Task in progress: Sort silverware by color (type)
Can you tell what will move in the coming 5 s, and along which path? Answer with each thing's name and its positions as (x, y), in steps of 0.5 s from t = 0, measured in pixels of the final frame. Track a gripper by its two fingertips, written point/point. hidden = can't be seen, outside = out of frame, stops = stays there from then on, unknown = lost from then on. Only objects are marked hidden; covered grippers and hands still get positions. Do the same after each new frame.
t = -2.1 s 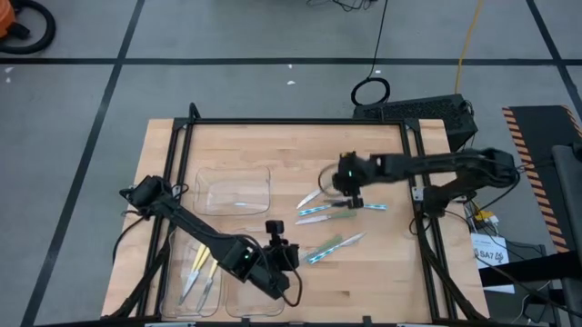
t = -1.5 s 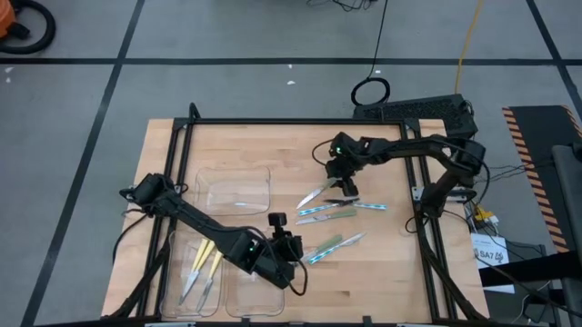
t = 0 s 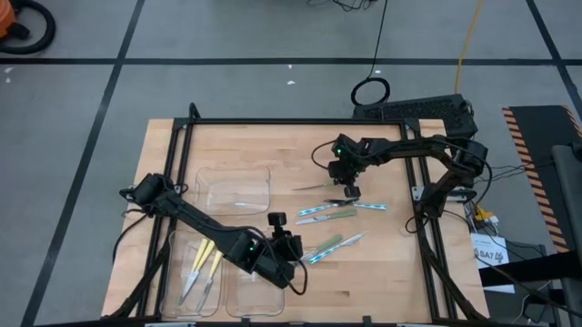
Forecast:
green-handled knife: (322, 186) (322, 185) (322, 185) (324, 186) (324, 187) (326, 189) (336, 192) stops
robot's right gripper: (336, 182)/(335, 181) (336, 181)/(336, 178) (336, 181)/(336, 181) (335, 181)/(335, 179) (325, 190)/(324, 181) (326, 187)/(326, 187) (334, 190)/(334, 190) (340, 188)/(339, 182) (345, 193)/(343, 184) (347, 189)/(347, 184) (348, 193)/(348, 191)

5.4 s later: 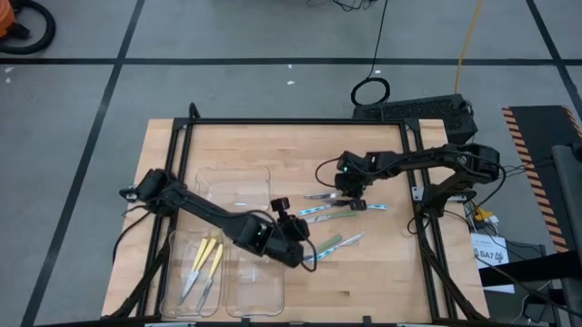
robot's left gripper: (305, 220)/(305, 222) (306, 201)/(307, 202) (306, 198)/(306, 200) (306, 193)/(307, 195) (310, 192)/(310, 193) (310, 192)/(310, 193) (313, 192)/(313, 194) stops
robot's right gripper: (347, 196)/(347, 195) (346, 199)/(346, 198) (347, 198)/(347, 196) (353, 196)/(354, 188) (357, 196)/(357, 194) (353, 197)/(353, 195) (352, 200)/(353, 199) (364, 199)/(365, 193) (366, 205)/(368, 196) (365, 206)/(366, 204) (360, 207)/(360, 206)

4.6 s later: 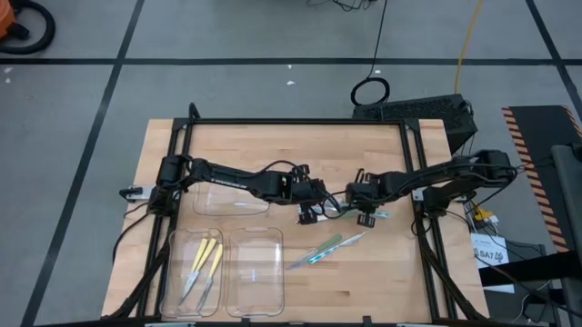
blue patterned knife: (327, 208) (320, 209) (316, 210) stops
robot's left gripper: (317, 192)/(317, 194) (316, 190)/(316, 192) (315, 202)/(315, 204) (317, 197)/(318, 205) (317, 193)/(318, 201) (317, 195)/(318, 203) stops

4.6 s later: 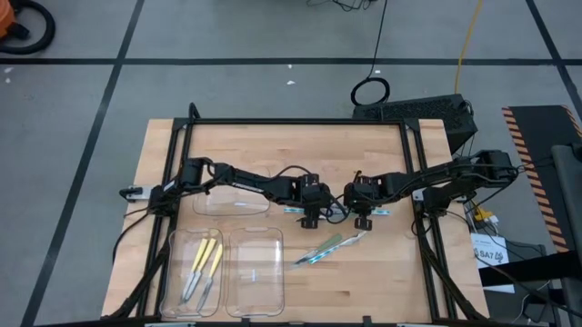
green-handled knife: (332, 204) (332, 204) (332, 204) (332, 204) (332, 204) (332, 204) (332, 204) (335, 207) (337, 213) (328, 219) (315, 222)
robot's left gripper: (320, 199)/(320, 206) (317, 198)/(317, 206) (317, 198)/(317, 205) (322, 197)/(321, 204) (322, 193)/(322, 200) (321, 197)/(321, 198) (321, 198)/(321, 199) (315, 192)/(315, 197) (303, 204)/(303, 210) (271, 198)/(272, 204) (267, 224)/(269, 230)
robot's right gripper: (357, 207)/(357, 206) (356, 206)/(357, 202) (358, 206)/(359, 197) (360, 204)/(360, 203) (360, 204)/(360, 203) (357, 202)/(358, 198) (354, 204)/(355, 198) (359, 205)/(360, 204) (358, 216)/(358, 215) (333, 225)/(333, 223) (315, 224)/(315, 222)

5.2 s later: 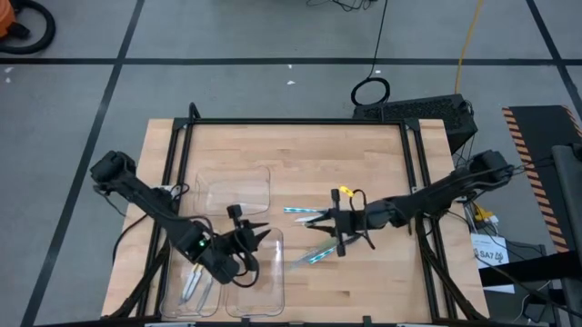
green-handled knife: (309, 223) (292, 213) (275, 202) (267, 190) (261, 179) (248, 173) (244, 169) (238, 169) (237, 173) (239, 178) (240, 183)
robot's left gripper: (269, 223)/(271, 230) (265, 219)/(267, 225) (229, 185)/(234, 190) (226, 178)/(227, 185) (234, 192)/(235, 199) (234, 192)/(236, 198) (233, 196)/(234, 202) (232, 199)/(233, 205) stops
robot's right gripper: (306, 223)/(306, 222) (285, 207)/(285, 205) (262, 197)/(262, 195) (265, 190)/(265, 188) (261, 192)/(261, 190) (258, 179)/(258, 178) (261, 177)/(261, 175) (255, 178)/(255, 177) (256, 175)/(256, 173) (255, 181)/(256, 179) (256, 182)/(257, 179)

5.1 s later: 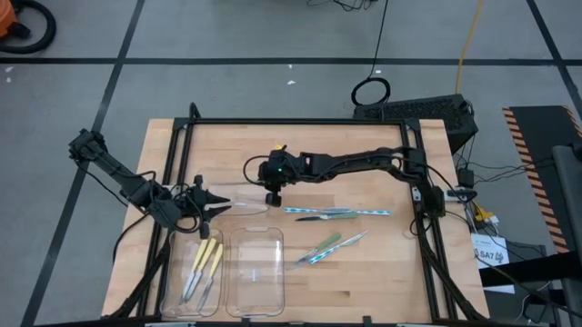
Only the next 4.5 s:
green-handled knife: (240, 183) (239, 193) stops
green-handled knife: (316, 252) (316, 252) (316, 252) (316, 252) (316, 252) (314, 252) (313, 252) (308, 244) stops
robot's left gripper: (231, 201)/(232, 207) (231, 201)/(232, 207) (231, 201)/(232, 207) (231, 201)/(232, 207) (231, 201)/(232, 207) (231, 201)/(232, 207) (231, 198)/(232, 204) (239, 202)/(240, 208) (268, 212)/(269, 219) (295, 226)/(296, 232)
robot's right gripper: (256, 183)/(257, 180) (256, 185)/(256, 182) (258, 186)/(258, 182) (297, 203)/(296, 198) (328, 241)/(327, 236) (333, 243)/(332, 235) (334, 242)/(333, 232) (335, 235)/(335, 234) (340, 237)/(340, 235) (345, 237)/(345, 236)

